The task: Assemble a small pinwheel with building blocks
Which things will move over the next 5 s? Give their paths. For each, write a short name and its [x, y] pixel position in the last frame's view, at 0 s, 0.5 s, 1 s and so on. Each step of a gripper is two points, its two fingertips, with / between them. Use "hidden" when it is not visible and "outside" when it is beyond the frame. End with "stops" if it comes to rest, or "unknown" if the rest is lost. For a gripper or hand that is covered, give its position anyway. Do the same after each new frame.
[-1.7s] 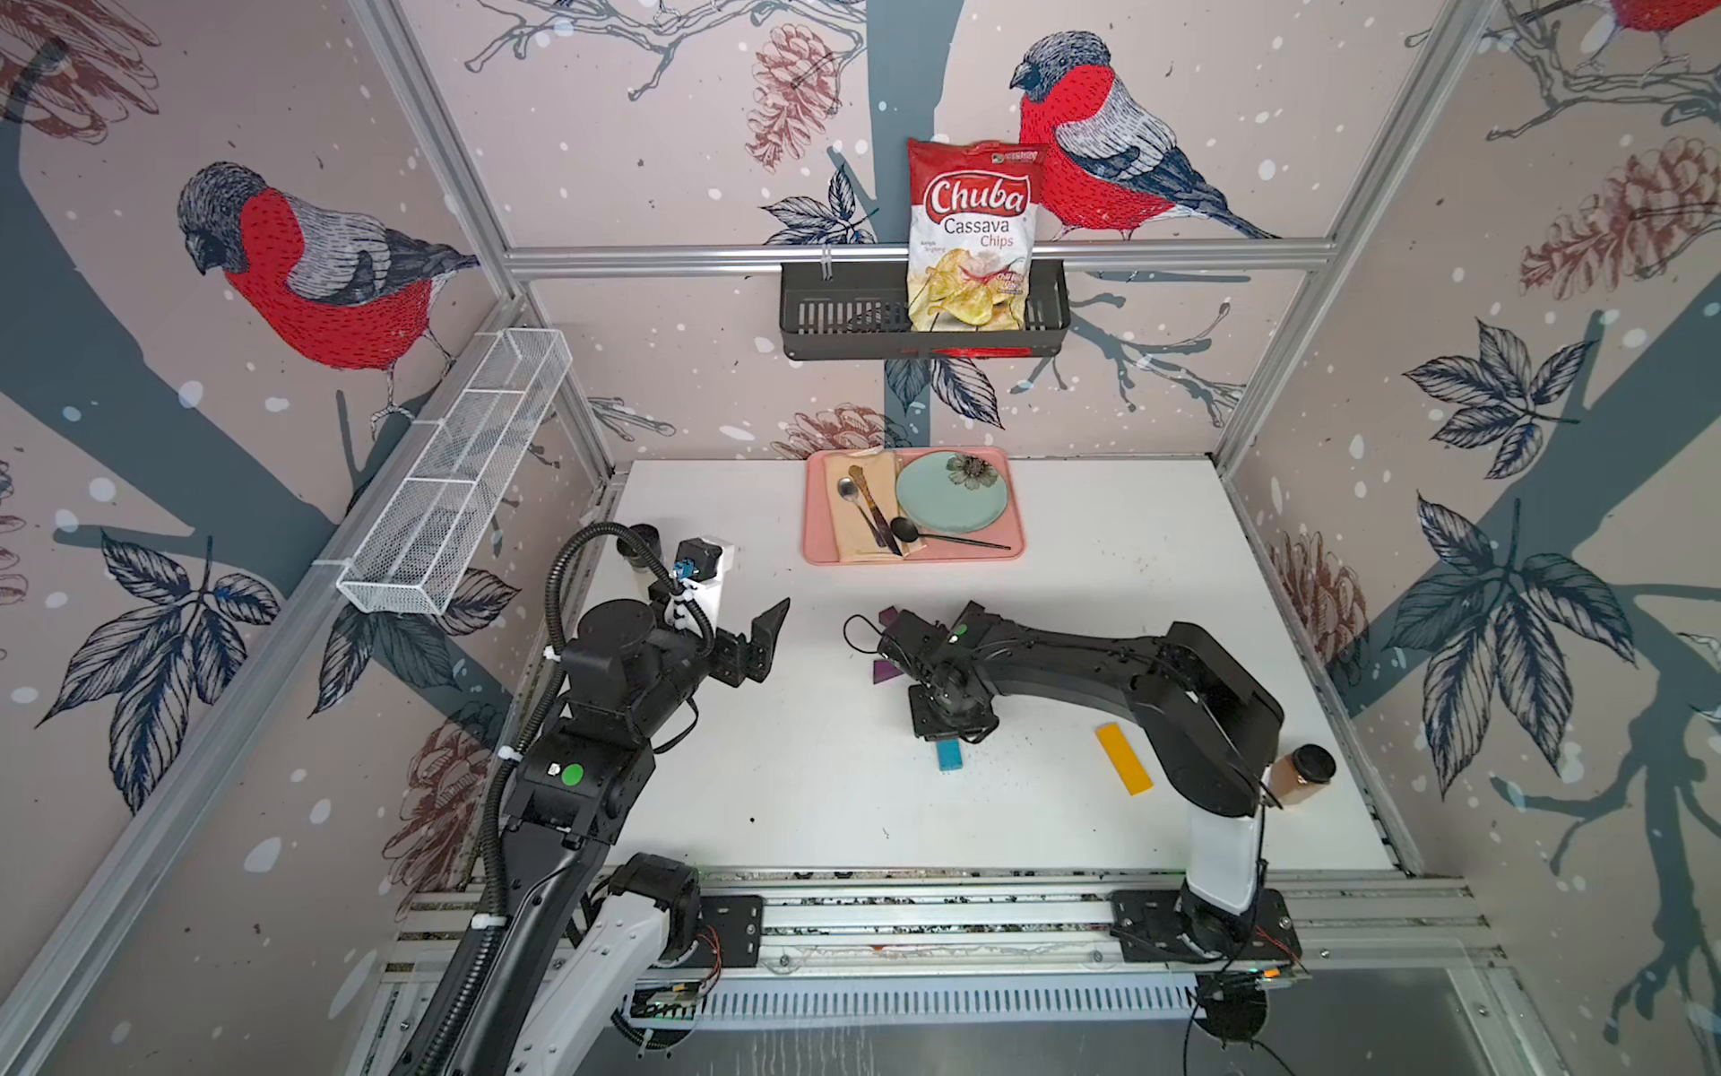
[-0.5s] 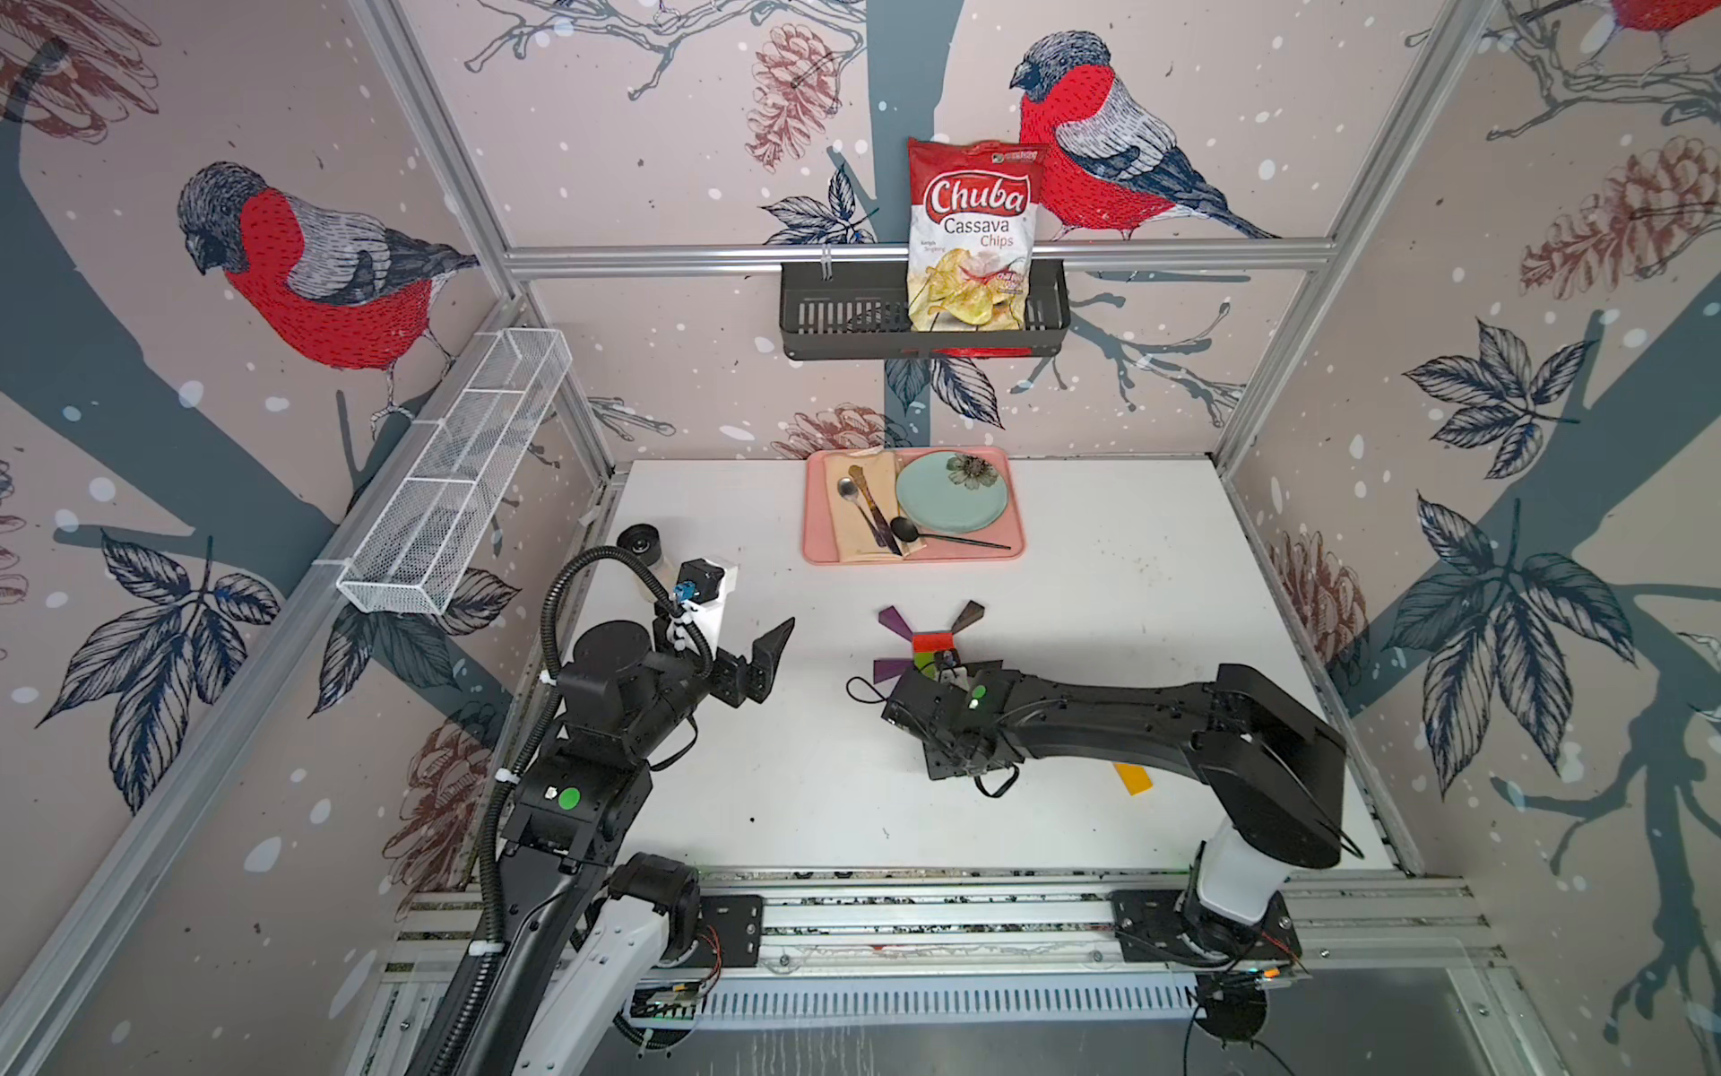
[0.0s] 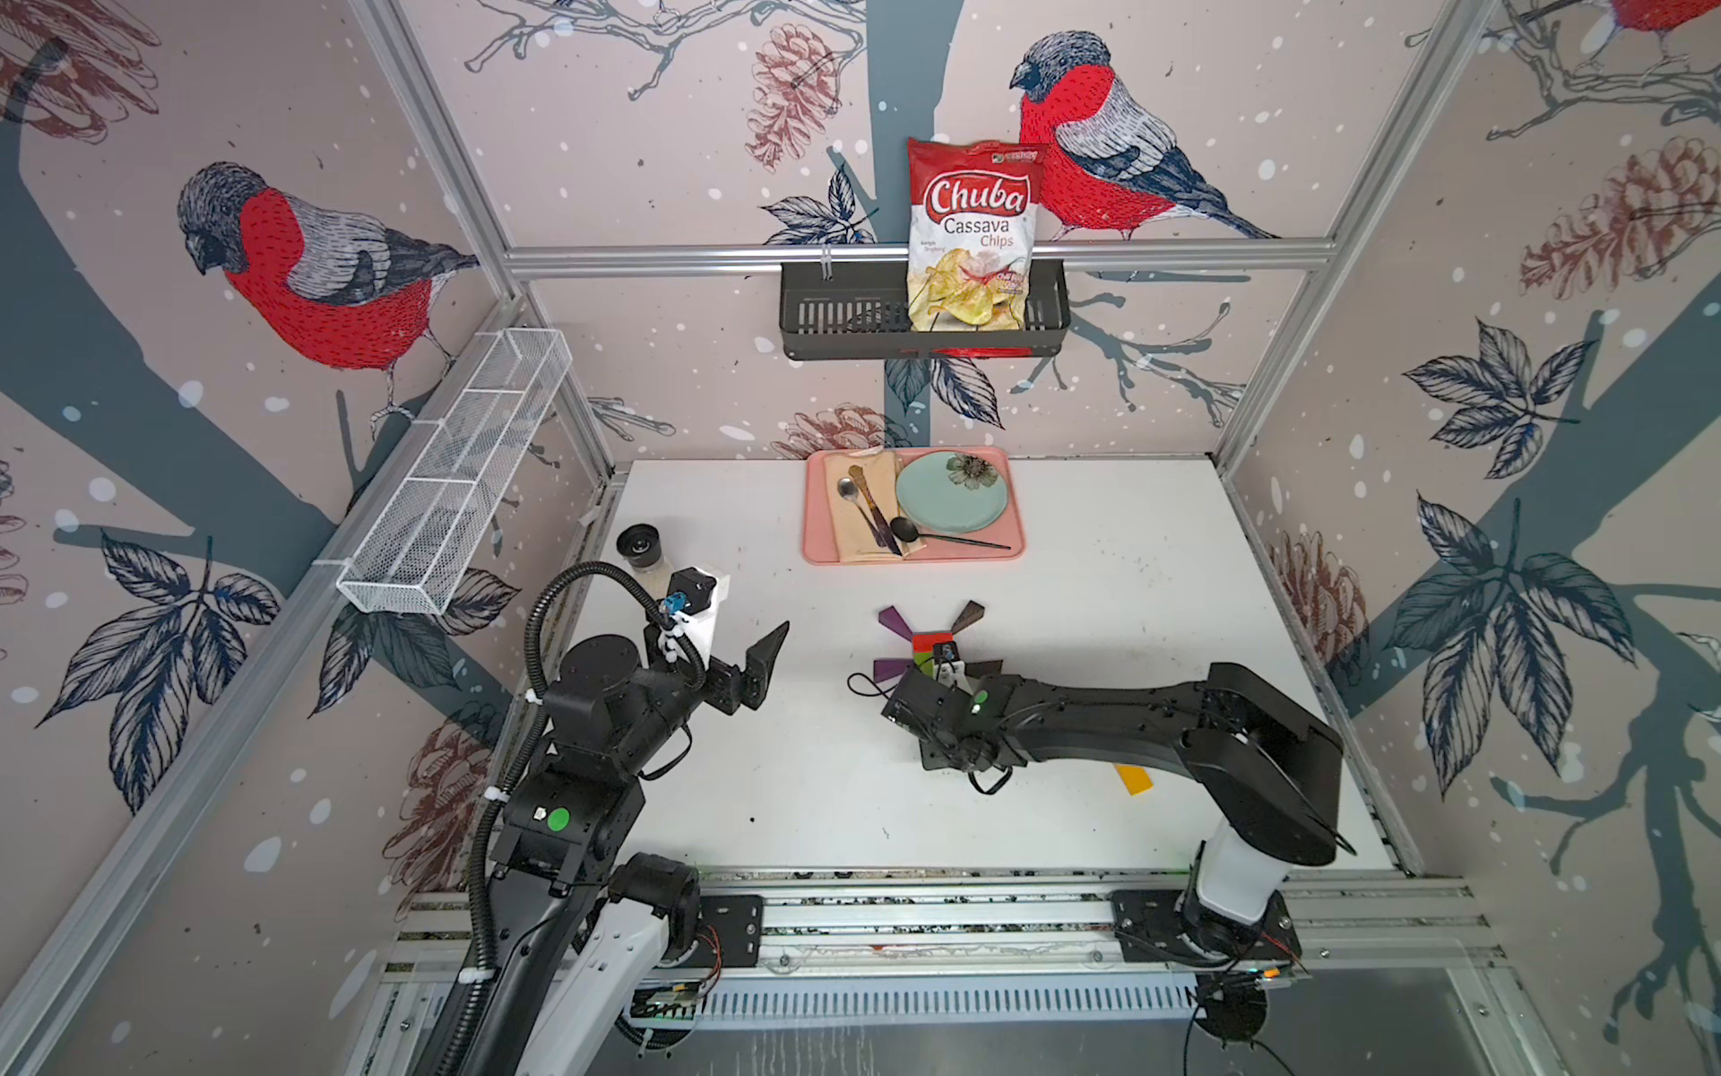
orange rectangular block: [1124, 759] [1124, 759] [1124, 759] [1124, 759] [1124, 759] [1124, 759] [1124, 759] [1121, 758] [1108, 755] [1083, 752] [1057, 751]
robot's left gripper: [721, 590]/[786, 623] [719, 591]/[785, 622] [718, 590]/[784, 621] [717, 590]/[783, 621] [724, 597]/[788, 629] [795, 634]/[824, 657] [817, 648]/[844, 672] [816, 639]/[844, 666] [816, 636]/[844, 663] stops
robot's right gripper: [931, 737]/[968, 731] [933, 741]/[955, 737] [930, 726]/[951, 723] [914, 725]/[961, 717] [971, 655]/[1042, 654] [1108, 660]/[1156, 674] [1104, 737]/[1158, 743] [1110, 760]/[1165, 767] [1085, 761]/[1124, 765] [1081, 754]/[1095, 756] [997, 763]/[1017, 762]

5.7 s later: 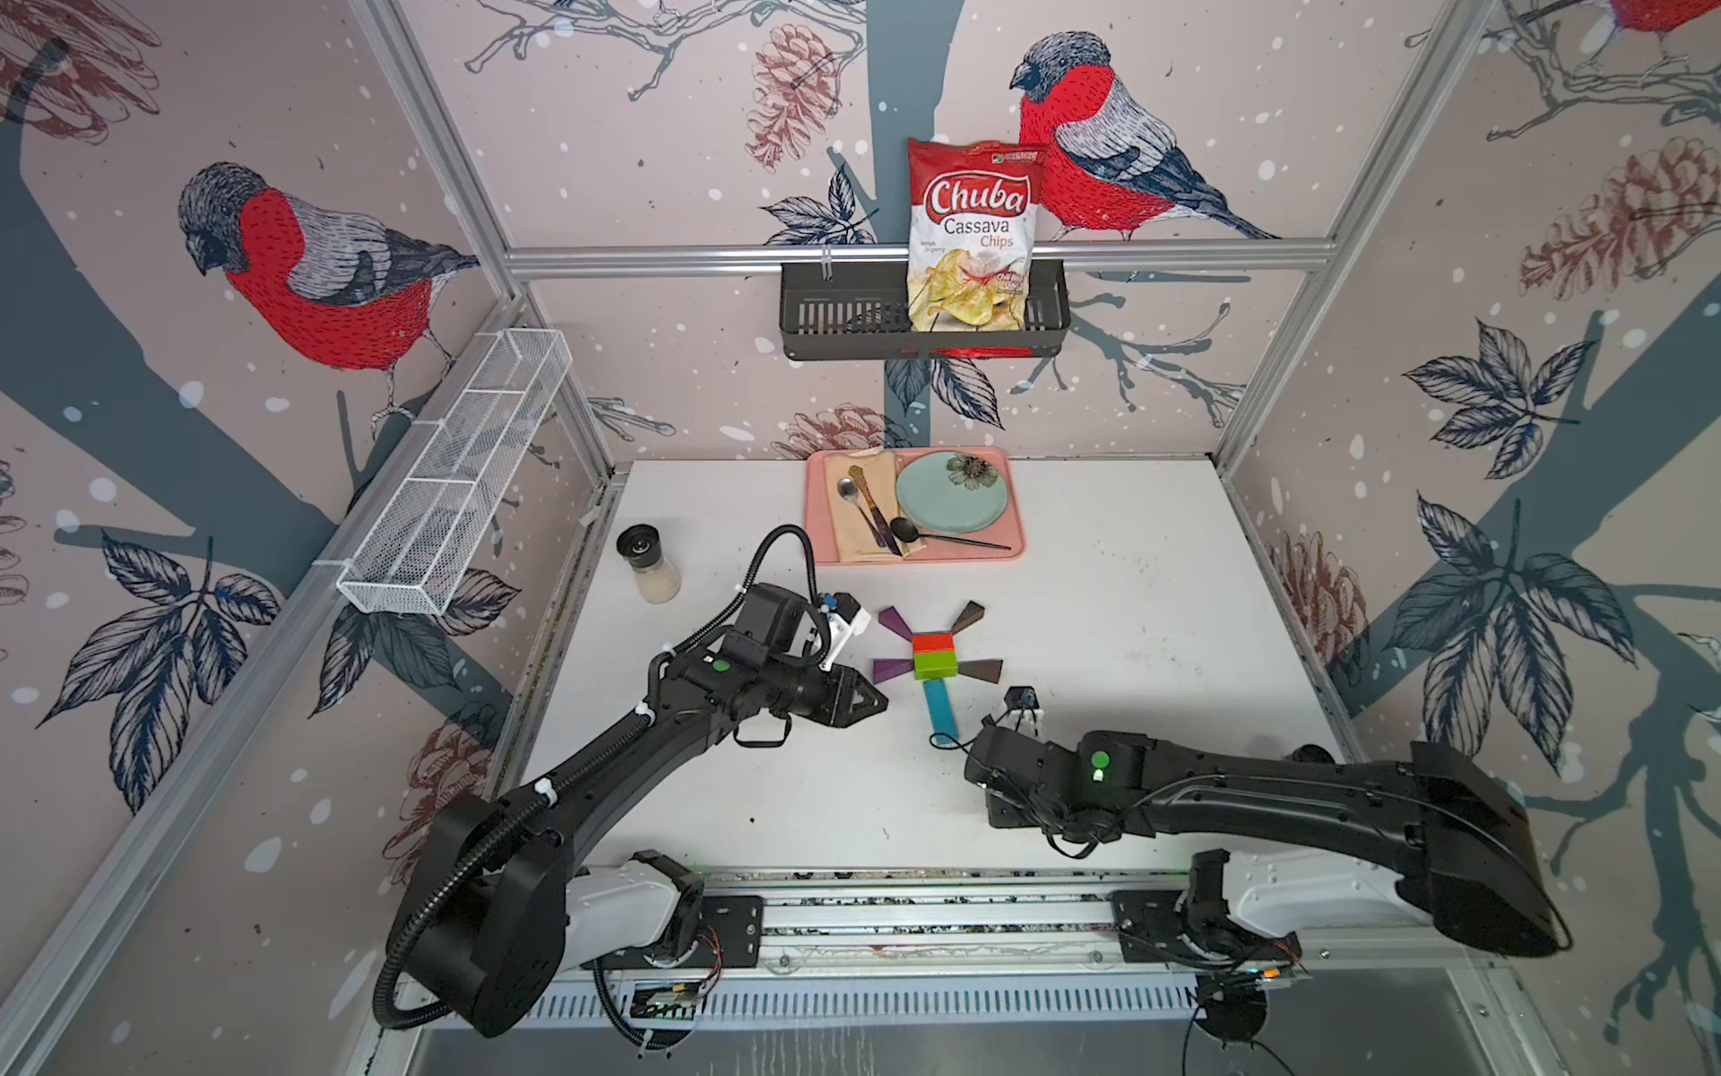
robot's left gripper: [875, 700]/[887, 704] [900, 716]/[907, 718] [915, 706]/[922, 708] [917, 701]/[923, 702] [916, 700]/[922, 702] [919, 697]/[925, 699] [922, 676]/[929, 678] [786, 629]/[825, 634] [749, 621]/[812, 625] stops
robot's right gripper: [992, 790]/[1013, 789] [998, 788]/[1018, 788] [1005, 792]/[1025, 791] [1010, 791]/[1031, 791] [1010, 794]/[1030, 794] [1011, 794]/[1031, 794] [1001, 802]/[1022, 802] [947, 797]/[967, 795] [929, 795]/[948, 792] [940, 801]/[960, 797] [947, 796]/[966, 793]

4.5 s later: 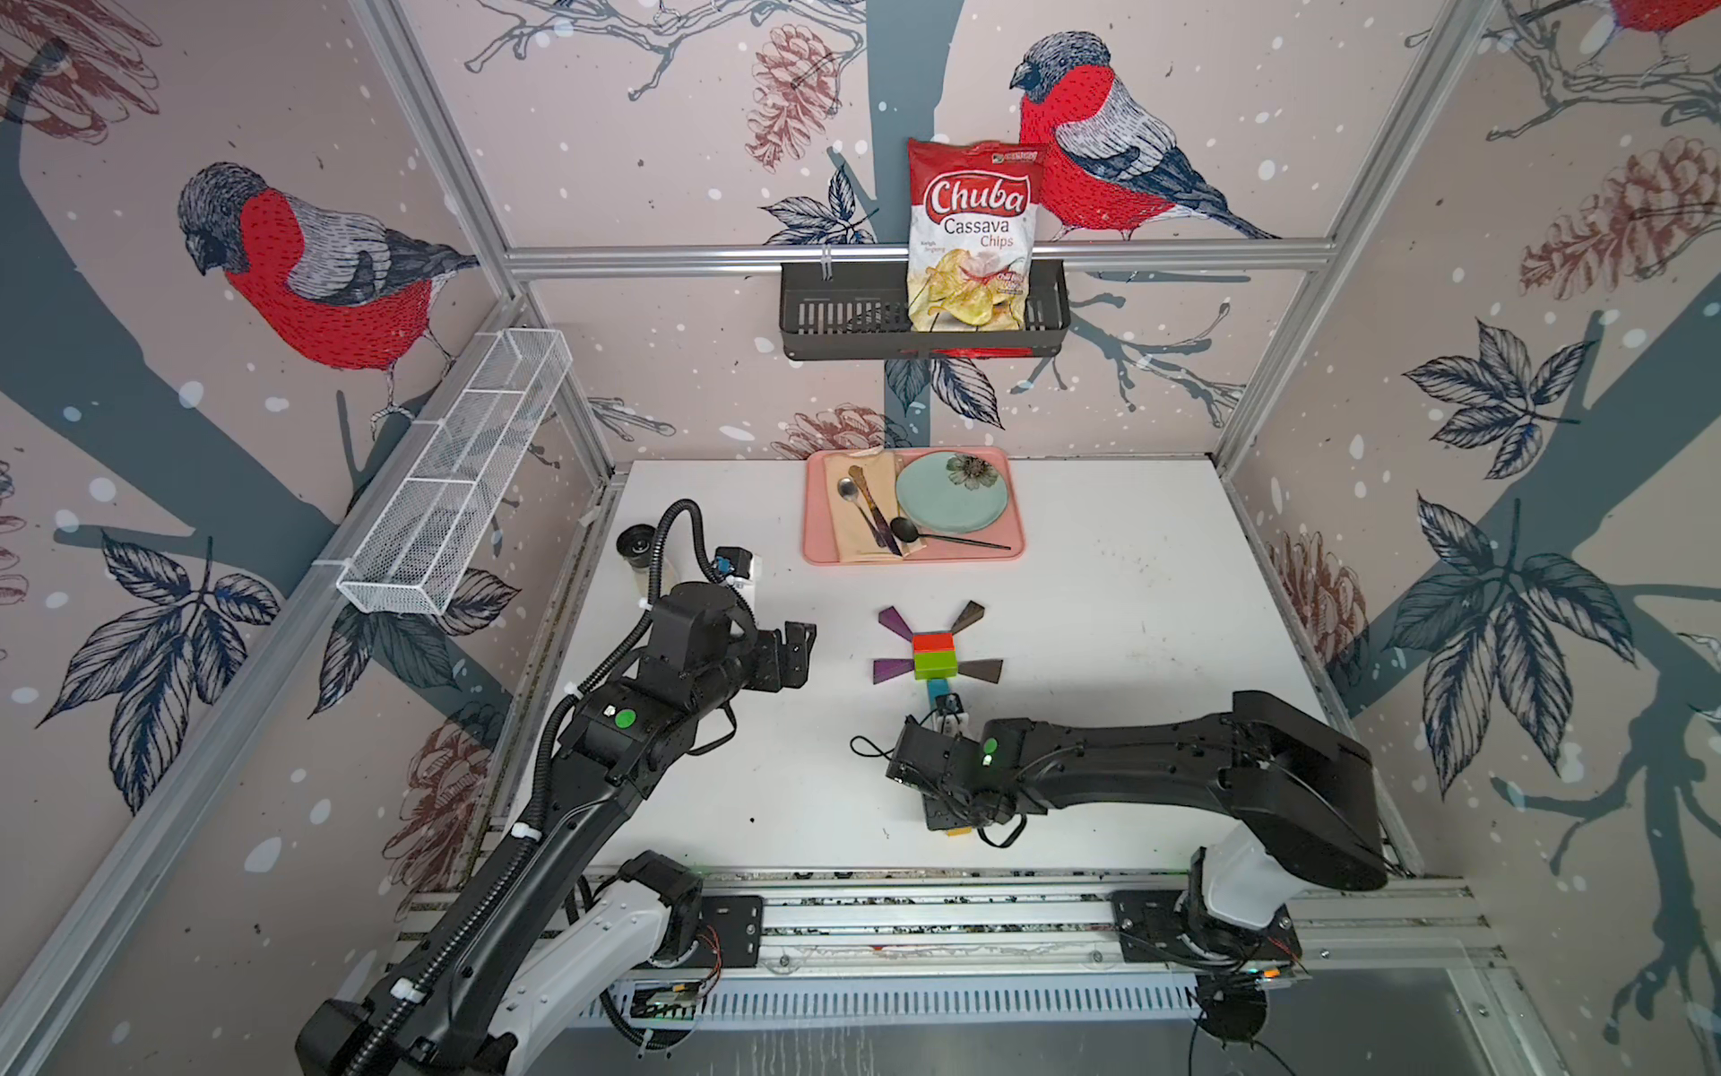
robot's right gripper: [940, 801]/[960, 797] [947, 796]/[966, 793] [942, 791]/[962, 788] [940, 786]/[959, 783] [931, 783]/[961, 779] [921, 761]/[963, 756] [1000, 653]/[1071, 659] [920, 757]/[975, 741] stops

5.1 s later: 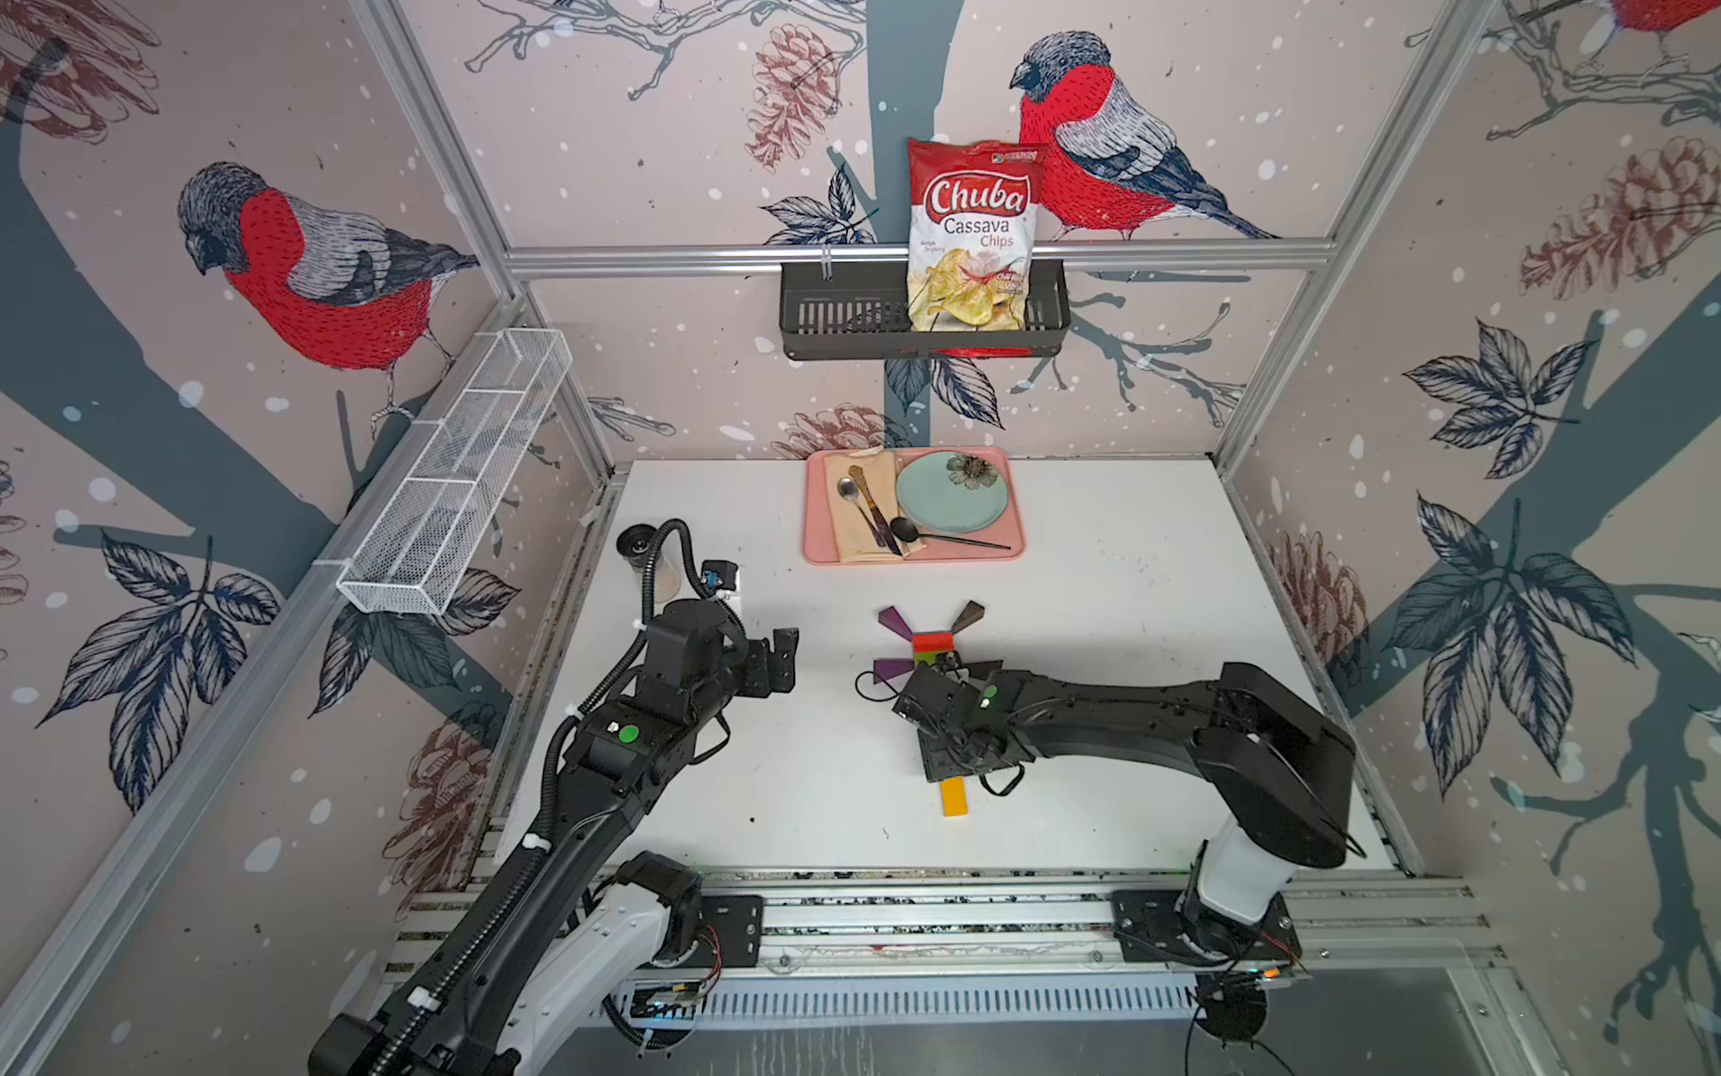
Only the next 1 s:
robot's left gripper: [725, 629]/[795, 632] [708, 627]/[780, 632] [636, 680]/[705, 664]
robot's right gripper: [932, 756]/[979, 746] [1000, 627]/[1070, 632] [1187, 658]/[1253, 689]

